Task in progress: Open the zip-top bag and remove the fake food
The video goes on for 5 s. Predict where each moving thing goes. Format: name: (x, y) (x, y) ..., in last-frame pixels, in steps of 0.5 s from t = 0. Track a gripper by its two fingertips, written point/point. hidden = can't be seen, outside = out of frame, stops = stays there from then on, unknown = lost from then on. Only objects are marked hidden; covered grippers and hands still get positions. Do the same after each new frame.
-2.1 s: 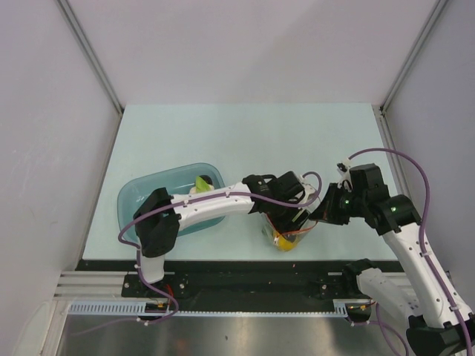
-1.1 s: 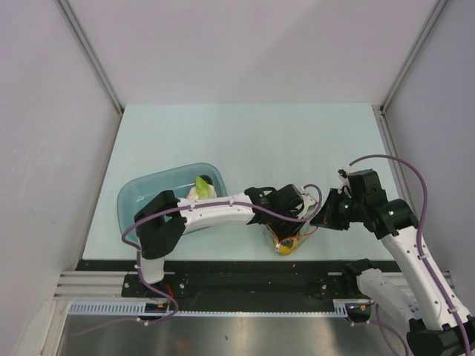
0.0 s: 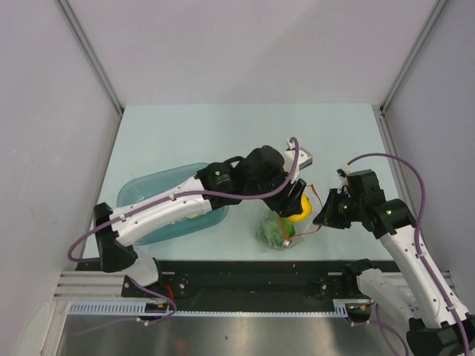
clear zip-top bag with orange zipper: (286, 220) (286, 215) (284, 212) (283, 210) (282, 210) (283, 206) (283, 206) (281, 211) (280, 217) (279, 217) (276, 212)
yellow fake lemon: (298, 208) (225, 160) (193, 193) (178, 221) (177, 221) (176, 222) (176, 222) (177, 222) (177, 222) hidden (177, 222)
robot's left gripper: (290, 198)/(301, 209) (221, 156)/(234, 162) (172, 206)/(185, 201) (165, 223)/(186, 213) (173, 196)/(192, 190) (239, 173)/(255, 180) (288, 191)/(290, 193) (285, 192)/(293, 198) (277, 205)/(290, 213) (282, 208)/(284, 209) (282, 203)/(282, 203)
robot's right gripper: (315, 221)/(315, 221) (310, 218)/(310, 218) (306, 210)/(306, 210) (303, 201)/(303, 201) (302, 204)/(302, 204) (302, 190)/(302, 190) (300, 191)/(300, 191) (301, 194)/(301, 194) (302, 199)/(302, 199) (303, 206)/(303, 206) (301, 192)/(318, 201)

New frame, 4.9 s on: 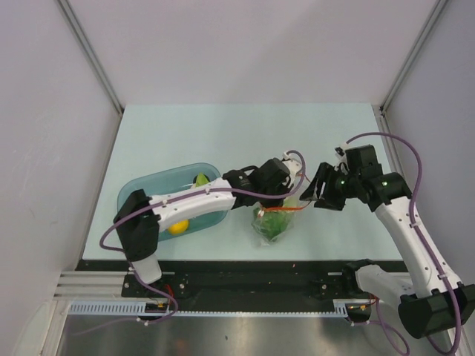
clear zip-top bag with orange zipper: (277, 213) (274, 208) (269, 199) (269, 199) (268, 200) (272, 202) (273, 199) (271, 192) (277, 214) (289, 199) (292, 198)
green fake lettuce: (274, 217) (275, 217) (279, 209) (280, 209) (278, 211) (270, 207) (262, 176) (267, 153) (248, 131) (189, 159) (157, 193)
robot's left gripper: (281, 205)/(281, 205) (281, 203)/(281, 203) (280, 196)/(280, 196) (280, 197)/(280, 197) (280, 198)/(280, 198) (266, 193)/(266, 193) (253, 167)/(253, 167) (266, 147)/(266, 147) (247, 117)/(247, 117) (173, 157)/(173, 157) (147, 181)/(148, 180)
robot's right gripper: (301, 197)/(314, 204) (308, 174)/(326, 188) (309, 181)/(322, 202) (307, 185)/(314, 206) (300, 191)/(301, 196) (309, 204)/(309, 204) (308, 206)/(308, 206) (304, 199)/(304, 199) (314, 206)/(314, 206) (331, 192)/(338, 199) (319, 179)/(342, 192)

